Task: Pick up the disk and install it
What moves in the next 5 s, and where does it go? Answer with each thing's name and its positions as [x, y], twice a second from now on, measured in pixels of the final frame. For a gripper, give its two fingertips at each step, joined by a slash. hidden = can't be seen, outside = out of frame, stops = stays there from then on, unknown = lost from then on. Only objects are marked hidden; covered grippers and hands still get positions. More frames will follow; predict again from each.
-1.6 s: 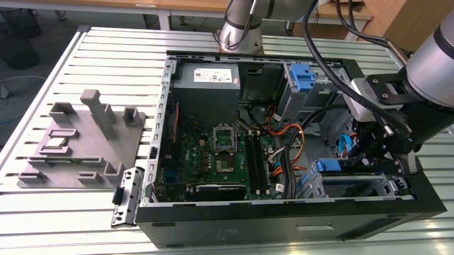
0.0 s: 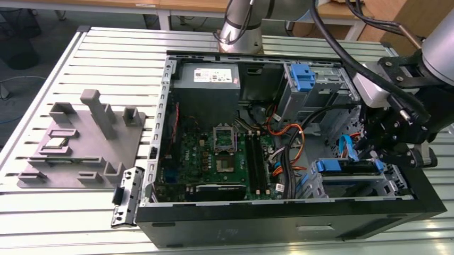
black robot gripper: [355, 147]/[361, 157] [354, 145]/[361, 156] [354, 144]/[360, 155] [354, 143]/[360, 154] [354, 142]/[360, 154] [354, 141]/[361, 155] stops

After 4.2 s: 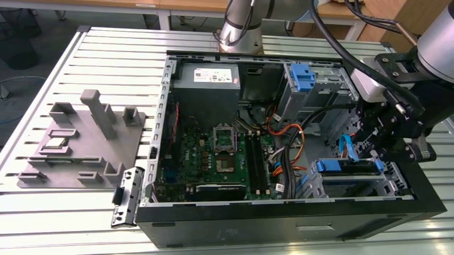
black robot gripper: [353, 139]/[362, 157] [354, 138]/[362, 155] [354, 137]/[362, 154] [354, 136]/[362, 153] [353, 134]/[362, 151] [354, 133]/[362, 149] [355, 133]/[363, 149] [356, 133]/[364, 149] [357, 133]/[365, 150] [359, 134]/[368, 151] [362, 136]/[370, 153]

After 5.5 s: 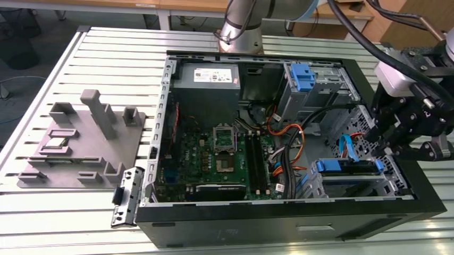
black robot gripper: [364, 137]/[373, 154] [363, 138]/[372, 155] [362, 138]/[371, 155] [362, 138]/[370, 156] [361, 138]/[370, 156] [361, 138]/[370, 156] [360, 137]/[369, 155] [358, 135]/[367, 152] [356, 131]/[364, 148] [357, 130]/[365, 146] [359, 128]/[366, 145]

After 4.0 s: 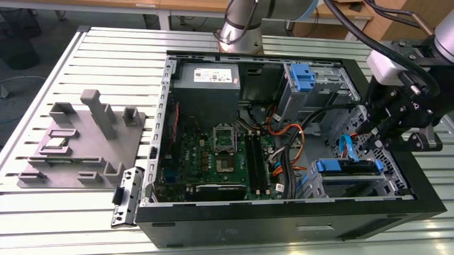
black robot gripper: [356, 131]/[364, 148] [357, 130]/[365, 146] [359, 128]/[366, 145] [360, 127]/[368, 143] [363, 127]/[370, 142] [365, 128]/[371, 141] [365, 128]/[371, 141] [366, 129]/[371, 141] [367, 129]/[370, 141] stops

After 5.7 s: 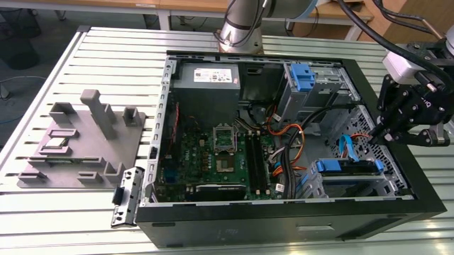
orange and red power cable: [358, 139] [357, 139] [356, 139] [355, 139] [355, 141] [356, 143] [357, 145] [358, 147] stops
black robot gripper: [370, 135]/[372, 142] [368, 135]/[370, 142] [367, 136]/[369, 143] [366, 136]/[368, 143] [366, 139]/[368, 145] [367, 142]/[370, 148] [368, 145]/[371, 151] [370, 148]/[372, 155] [370, 151]/[373, 157] stops

